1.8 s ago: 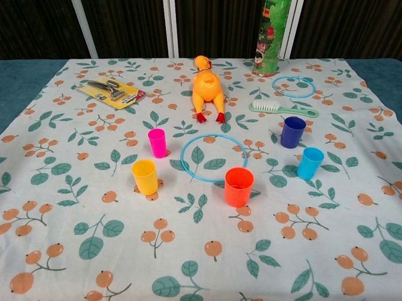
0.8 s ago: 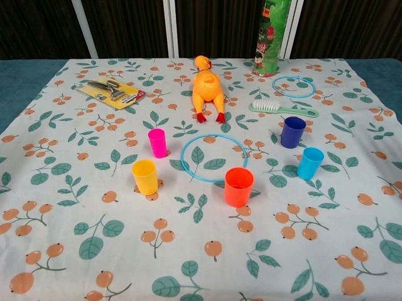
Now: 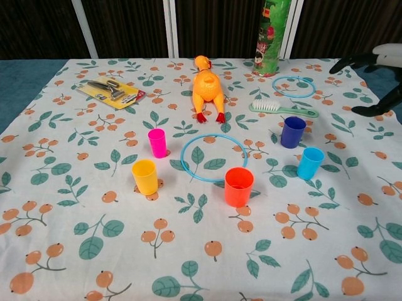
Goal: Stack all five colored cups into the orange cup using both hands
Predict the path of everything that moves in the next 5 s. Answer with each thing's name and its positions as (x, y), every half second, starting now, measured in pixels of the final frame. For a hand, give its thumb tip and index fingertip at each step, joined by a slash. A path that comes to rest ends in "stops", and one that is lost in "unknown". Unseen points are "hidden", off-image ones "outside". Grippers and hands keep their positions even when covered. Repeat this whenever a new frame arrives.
dark blue cup: (292, 132) (292, 132) (292, 132) (292, 132) (291, 128) (286, 119) (279, 137) (265, 163) (245, 167) (243, 169) (241, 178)
right robot hand: (352, 110)/(330, 72) (318, 137)/(301, 115) (304, 134)/(290, 115) (300, 133)/(289, 116) (297, 129)/(287, 113) (293, 120)/(281, 102) (291, 140)/(272, 119) (277, 168)/(256, 145) (256, 172)/(237, 150) (253, 175)/(236, 153) (286, 160)/(262, 119)

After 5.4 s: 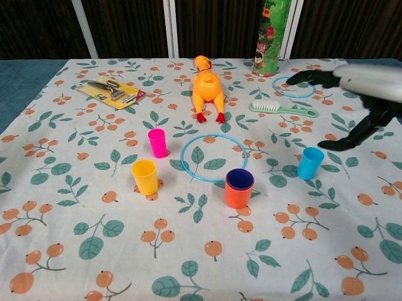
yellow cup: (146, 177) (146, 177) (146, 177) (146, 177) (146, 177) (146, 177) (146, 177) (148, 172) (183, 162) (225, 151) (238, 162)
left robot hand: outside (3, 120)/(40, 45) (51, 139)/(97, 73) (105, 162)/(148, 116) (134, 176)/(165, 149) (135, 180)/(160, 158) (136, 180)/(156, 162) (139, 174)/(157, 158) (174, 164)/(192, 146) (217, 152)/(236, 134) (231, 164)/(249, 145)

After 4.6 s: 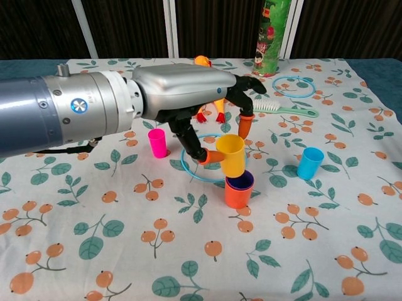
yellow cup: (231, 156) (240, 164) (237, 172) (239, 182) stops
light blue cup: (310, 164) (310, 164) (310, 164) (310, 164) (310, 164) (310, 164) (310, 164) (310, 164) (310, 164) (309, 163) (306, 155)
left robot hand: (224, 157)/(242, 139) (233, 166)/(251, 147) (229, 176)/(255, 151) (176, 134)/(214, 77) (78, 85)/(51, 12) outside outside outside outside outside outside
right robot hand: outside outside outside outside (395, 132)/(369, 80) (348, 149)/(324, 110) (332, 161)/(313, 132) (325, 167)/(310, 143) (318, 165)/(308, 146) (316, 164)/(307, 146) (314, 156)/(305, 136)

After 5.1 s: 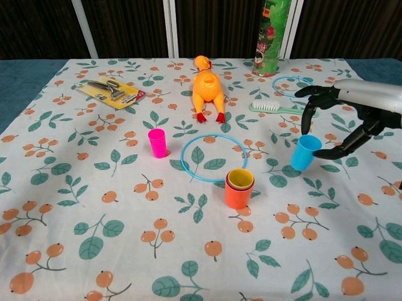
light blue cup: (305, 152) (277, 150) (255, 161) (255, 166) (251, 170) (246, 171) (240, 180) stops
left robot hand: outside outside outside outside outside outside (3, 94)/(19, 19) (45, 111)/(71, 52) (92, 128)/(121, 84) (127, 135)/(150, 106) (149, 140)/(165, 122)
right robot hand: (313, 154)/(305, 134) (288, 152)/(276, 127) (264, 164)/(252, 140) (263, 169)/(252, 146) (258, 173)/(247, 149) (253, 174)/(239, 150) (272, 169)/(246, 114) outside outside outside outside

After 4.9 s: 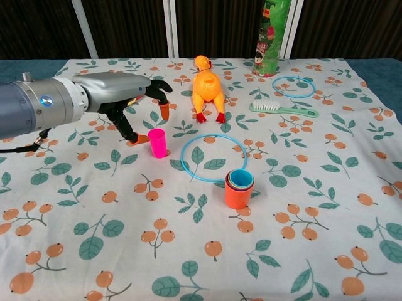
pink cup: (158, 143) (157, 143) (157, 142) (177, 131) (218, 135) (233, 151) (239, 161) (238, 163) (238, 172) (240, 182) (240, 182)
left robot hand: (149, 139)/(166, 120) (151, 144)/(162, 130) (152, 142)/(162, 130) (172, 130)/(183, 118) (212, 133)/(226, 119) (228, 149)/(242, 135) (234, 160)/(247, 147) (233, 163)/(247, 149) (230, 167)/(257, 135) (175, 145)/(210, 80) (68, 98)/(81, 20)

